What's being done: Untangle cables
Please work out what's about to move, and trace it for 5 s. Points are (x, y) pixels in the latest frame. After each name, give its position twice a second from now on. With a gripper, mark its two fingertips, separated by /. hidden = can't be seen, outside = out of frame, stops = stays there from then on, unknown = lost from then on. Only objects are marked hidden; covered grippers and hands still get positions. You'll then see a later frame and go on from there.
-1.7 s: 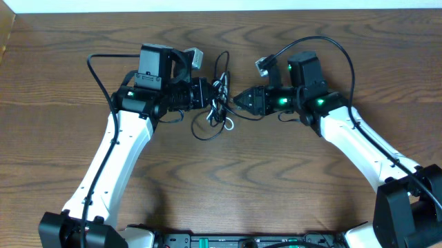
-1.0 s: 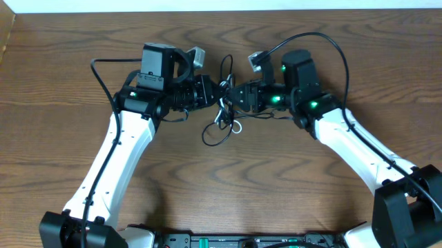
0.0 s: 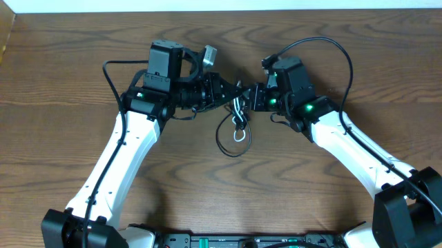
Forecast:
white cable: (238, 114) (244, 97) (248, 85) (251, 99) (256, 126) (266, 139) (270, 145) (270, 145) (270, 145) (268, 145) (258, 135)
black cable: (236, 123) (243, 114) (253, 112) (263, 118) (263, 126) (258, 130) (256, 132) (256, 132) (256, 132) (256, 132) (260, 119)
robot's left gripper: (240, 92)/(241, 91) (253, 74)/(253, 74) (231, 37)/(231, 37) (204, 28)/(204, 28) (196, 98)/(197, 98) (180, 113)/(188, 111) (216, 113)/(230, 114) (243, 141)/(256, 140) (243, 140)/(255, 138) (249, 136)/(251, 136) (252, 110)/(254, 110)
robot's right gripper: (242, 92)/(253, 93) (259, 92)/(263, 93) (281, 101)/(283, 102) (293, 109)/(295, 109) (293, 111)/(294, 111) (290, 103)/(300, 105) (288, 103)/(302, 107) (301, 106)/(318, 111) (302, 107)/(318, 112) (299, 108)/(316, 112) (285, 97)/(297, 96)

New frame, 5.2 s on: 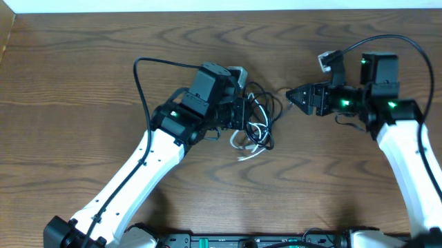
white cable: (253, 131) (247, 125) (245, 124) (240, 126) (246, 122) (257, 115) (259, 128) (257, 130) (257, 130) (257, 130) (253, 135)
black cable: (261, 114) (255, 117) (252, 118) (248, 116) (256, 114) (268, 115) (268, 124) (266, 126) (265, 126) (265, 126) (264, 131)
robot's right gripper: (287, 94)/(300, 90) (263, 109)/(276, 101) (246, 126)/(259, 118) (239, 124)/(244, 119) (260, 111)/(260, 111) (282, 99)/(282, 99) (339, 86)/(339, 86) (299, 97)/(311, 93) (253, 112)/(259, 105) (252, 117)/(250, 114) (256, 112)/(256, 112)

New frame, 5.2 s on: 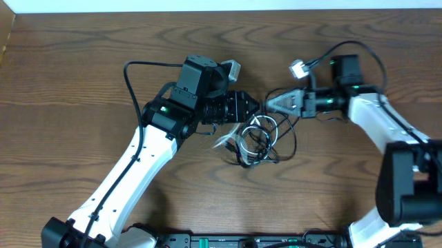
white cable: (251, 138) (250, 141) (250, 141) (250, 141) (250, 141) (250, 141) (249, 138) (242, 107) (225, 111) (219, 114) (217, 117)
black cable: (264, 135) (262, 135) (262, 135) (262, 135) (262, 135) (262, 135) (261, 133) (256, 113) (246, 118) (239, 122) (234, 126)
robot's left gripper: (247, 106)/(259, 106) (228, 117)/(246, 116) (223, 136)/(243, 132) (231, 148)/(250, 143) (234, 143)/(249, 139) (240, 145)/(248, 143) (239, 139)/(240, 139) (237, 81)/(238, 81) (235, 46)/(236, 46) (235, 50)/(237, 50) (243, 52)/(244, 52)
robot's right gripper: (269, 103)/(269, 103) (275, 106)/(275, 106) (286, 107)/(293, 107) (289, 108)/(297, 108) (289, 109)/(297, 109) (290, 110)/(300, 110) (290, 111)/(300, 111) (289, 108)/(298, 109) (276, 97)/(281, 94) (257, 103)/(258, 94) (222, 110)/(230, 101)

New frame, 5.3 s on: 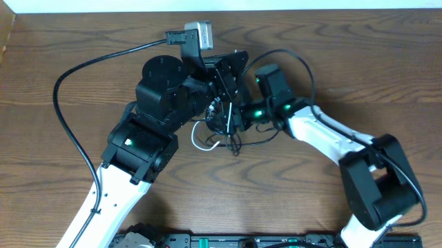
white cable: (215, 118) (237, 81) (229, 65) (201, 71) (213, 91) (226, 104) (228, 100) (229, 98) (228, 98) (227, 96) (229, 90)
black cable: (231, 129) (257, 125) (275, 122) (278, 124) (277, 126) stops
robot's left gripper: (245, 54)/(246, 54) (227, 34)/(229, 34) outside outside (141, 25)/(143, 24) (152, 43)/(154, 43) (153, 49)/(155, 48) stops
robot's right gripper: (211, 124)/(220, 119) (263, 114)/(273, 116) (286, 113)/(296, 117) (292, 117)/(303, 122) (291, 114)/(310, 118) (299, 115)/(323, 117) (308, 116)/(331, 117) (290, 89)/(313, 84) (282, 113)/(295, 109) (282, 106)/(295, 100) (283, 99)/(283, 99)

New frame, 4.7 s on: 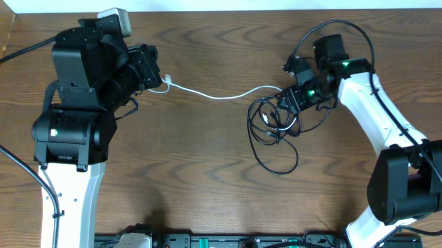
white cable: (228, 95) (230, 87) (229, 85) (229, 90) (229, 87) (235, 65) (241, 64) (239, 80) (241, 95) (243, 110) (241, 115)
black cable: (279, 127) (280, 127) (282, 125) (282, 125) (282, 125) (287, 123) stops
robot's left gripper: (153, 50)/(155, 49) (153, 50)/(155, 49) (154, 50)/(155, 50) (154, 51)/(155, 51) (154, 51)/(155, 51) (154, 51)/(155, 51) (159, 53)/(161, 53) (193, 56)/(194, 56) (225, 73)/(226, 73) (220, 93)/(239, 88) (176, 82)/(196, 70)
robot's right gripper: (278, 105)/(291, 98) (295, 95)/(295, 95) (308, 50)/(308, 50) (285, 85)/(305, 78) (273, 92)/(286, 86) (295, 51)/(295, 51) (303, 54)/(303, 54) (293, 67)/(293, 67) (273, 82)/(273, 82) (271, 85)/(271, 85) (245, 92)/(245, 92)

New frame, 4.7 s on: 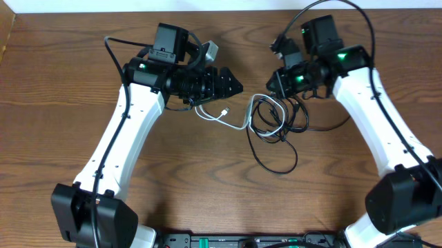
white cable: (243, 116) (240, 114) (240, 114) (240, 114) (237, 112) (231, 109) (251, 100) (320, 45) (414, 85) (428, 91) (420, 65)
robot's left gripper: (219, 93)/(240, 88) (148, 86)/(166, 70) (142, 90)/(162, 76) stops
robot's right gripper: (265, 87)/(265, 87) (234, 101)/(246, 97) (218, 109)/(247, 110) (195, 106)/(223, 108) (190, 107)/(218, 106) (204, 110)/(204, 110) (223, 68)/(223, 68) outside outside outside outside

